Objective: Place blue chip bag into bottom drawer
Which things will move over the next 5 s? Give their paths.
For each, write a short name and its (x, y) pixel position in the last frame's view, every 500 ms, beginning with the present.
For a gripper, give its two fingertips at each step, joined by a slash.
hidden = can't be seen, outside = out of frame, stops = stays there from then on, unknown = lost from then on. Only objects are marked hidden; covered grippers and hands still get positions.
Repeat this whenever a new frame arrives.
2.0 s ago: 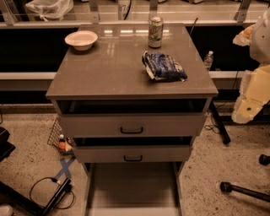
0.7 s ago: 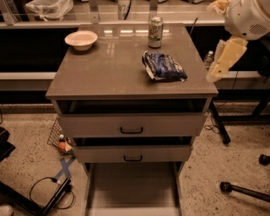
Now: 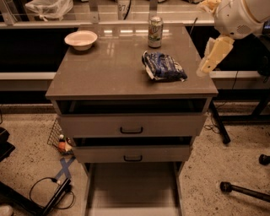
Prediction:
blue chip bag: (164, 67) (164, 67) (164, 67) (164, 67) (163, 69) (163, 70) (162, 70) (161, 69) (160, 69) (158, 63) (166, 51)
robot gripper: (197, 6)/(200, 74) (190, 13)/(193, 77) (178, 31)/(182, 87) (168, 44)/(172, 93) (162, 50)/(166, 87) (156, 55)/(159, 81) (153, 59)/(155, 76) (153, 61)/(155, 73) (152, 61)/(154, 72) (150, 54)/(152, 63) (156, 41)/(158, 50)

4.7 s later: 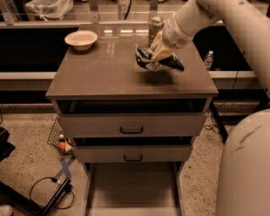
blue chip bag: (159, 60) (169, 47) (184, 54) (202, 73) (208, 91) (204, 93) (201, 113) (200, 143) (197, 159) (191, 170) (181, 174)
robot gripper: (150, 49)/(152, 59) (159, 36)/(160, 45) (174, 42)/(175, 52) (192, 57)/(192, 69) (197, 74)/(197, 86) (194, 77)/(193, 89) (194, 98)/(193, 110) (197, 130)/(196, 142) (196, 149)/(194, 160) (190, 160)/(189, 171) (181, 166)/(179, 176)

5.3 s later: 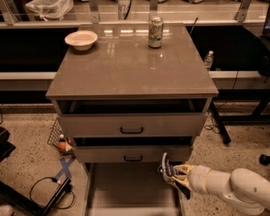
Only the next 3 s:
blue chip bag: (173, 175) (166, 186) (161, 197) (154, 200) (153, 200) (148, 202) (143, 205)
robot gripper: (173, 167)/(172, 177) (166, 180)/(165, 189) (161, 192)/(161, 201) (155, 195)/(154, 204) (154, 195)/(154, 204) (156, 187)/(158, 209) (159, 180)/(162, 214)

